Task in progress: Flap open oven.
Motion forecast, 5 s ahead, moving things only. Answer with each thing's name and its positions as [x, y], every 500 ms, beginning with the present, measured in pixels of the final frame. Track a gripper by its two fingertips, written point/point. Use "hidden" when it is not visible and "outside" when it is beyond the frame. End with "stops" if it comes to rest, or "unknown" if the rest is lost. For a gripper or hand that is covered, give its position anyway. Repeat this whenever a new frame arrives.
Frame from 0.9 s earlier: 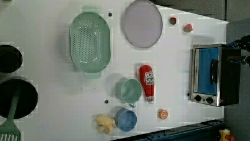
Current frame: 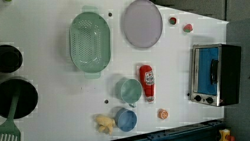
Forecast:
blue oven door with black handle: [207, 71] [207, 71] [207, 71] [207, 71] [207, 71] [207, 71] [207, 71] [205, 71] [202, 71] [195, 71] [189, 70]
robot gripper: outside [232, 86]/[232, 89] [235, 86]/[236, 89] [235, 80]/[235, 82] [230, 73]/[230, 75] [222, 73]/[222, 75] [213, 74]/[213, 76] [206, 73]/[206, 75] [199, 72]/[199, 74] [189, 72]/[189, 74] [181, 72]/[181, 74]

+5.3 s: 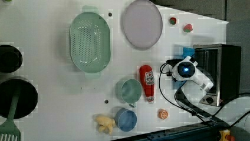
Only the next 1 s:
robot gripper: [179, 72]/[179, 74] [180, 61]/[180, 64] [204, 52]/[205, 56]

